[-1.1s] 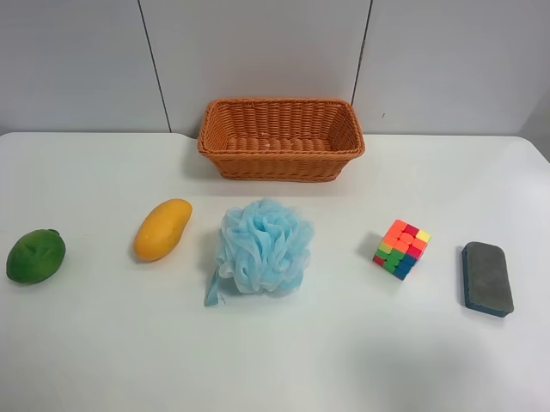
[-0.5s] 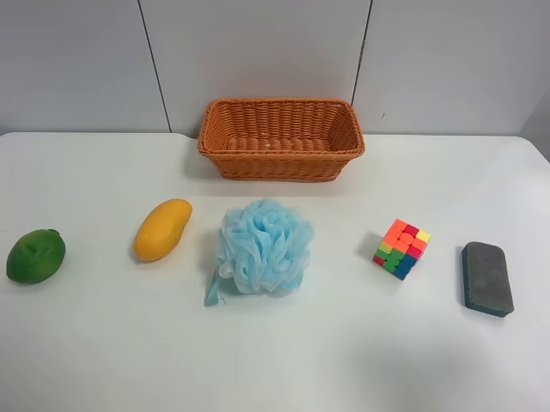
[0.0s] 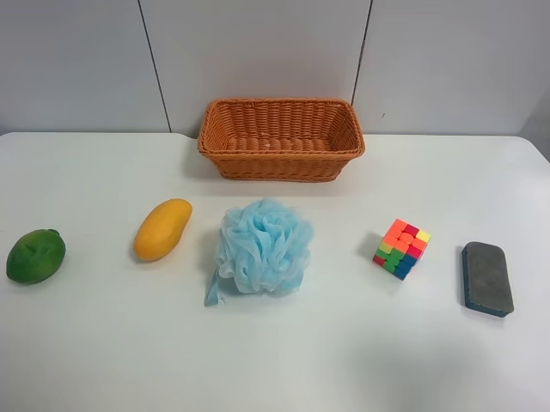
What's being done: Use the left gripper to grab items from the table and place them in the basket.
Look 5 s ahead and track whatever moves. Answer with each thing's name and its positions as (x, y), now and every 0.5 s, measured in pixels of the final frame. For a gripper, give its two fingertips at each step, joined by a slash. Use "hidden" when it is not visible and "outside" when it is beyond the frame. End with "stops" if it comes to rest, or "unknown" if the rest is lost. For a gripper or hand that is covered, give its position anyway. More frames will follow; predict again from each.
yellow mango: (162, 229) (162, 229) (162, 229) (162, 229) (162, 229) (161, 229) (149, 190) (179, 143) (223, 98) (251, 112) (266, 132)
black left gripper: outside (2, 152)/(89, 158) (87, 178)/(161, 186) (124, 205)/(187, 214) (134, 229)/(189, 239) (140, 233)/(184, 243) (128, 193)/(172, 203) (158, 148)/(201, 153) (204, 106)/(245, 105) (233, 118)/(270, 116) (240, 134)/(280, 131)

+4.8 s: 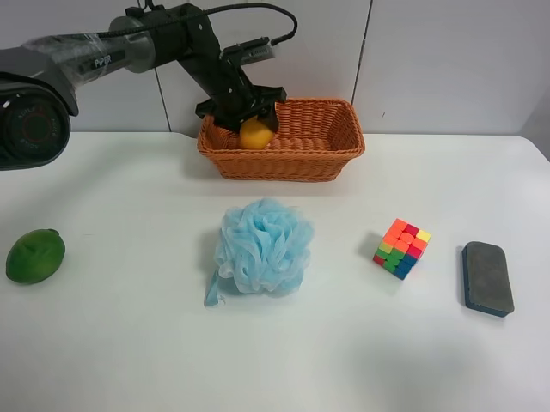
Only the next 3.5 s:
yellow mango: (259, 130) (274, 135) stops
black left gripper: (242, 134)/(276, 132) (238, 135)/(283, 130) (214, 113)/(269, 111) (158, 48)/(225, 55) (83, 39)/(161, 56) outside outside outside

